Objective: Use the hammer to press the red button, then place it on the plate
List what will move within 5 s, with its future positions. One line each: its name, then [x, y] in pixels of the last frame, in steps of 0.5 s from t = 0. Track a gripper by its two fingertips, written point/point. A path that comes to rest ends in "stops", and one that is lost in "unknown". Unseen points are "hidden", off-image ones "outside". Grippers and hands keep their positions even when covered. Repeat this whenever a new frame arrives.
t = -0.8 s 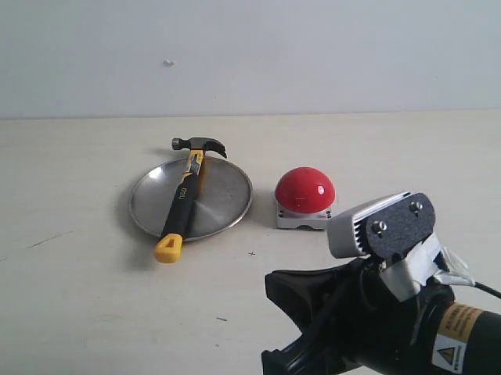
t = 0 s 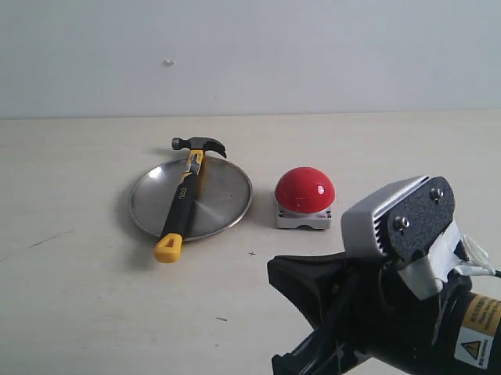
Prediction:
robot's right gripper: [271, 268]/[272, 268] [332, 229]/[332, 229] [486, 232]/[486, 232] outside outside outside outside outside stops

